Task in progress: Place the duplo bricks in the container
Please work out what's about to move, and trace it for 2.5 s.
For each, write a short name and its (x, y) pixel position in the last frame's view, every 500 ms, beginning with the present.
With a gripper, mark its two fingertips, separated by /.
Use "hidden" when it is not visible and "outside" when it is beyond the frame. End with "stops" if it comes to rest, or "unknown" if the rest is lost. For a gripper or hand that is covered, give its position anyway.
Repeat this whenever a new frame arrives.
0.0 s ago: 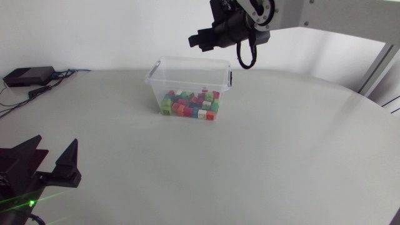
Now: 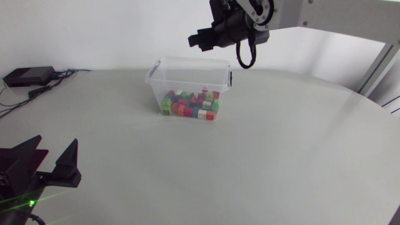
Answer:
robot's right gripper: (199, 49)/(208, 47) (192, 58)/(201, 56) (193, 60)/(217, 54) (277, 34)/(310, 28) (337, 61)/(381, 56) (349, 105)/(398, 99)

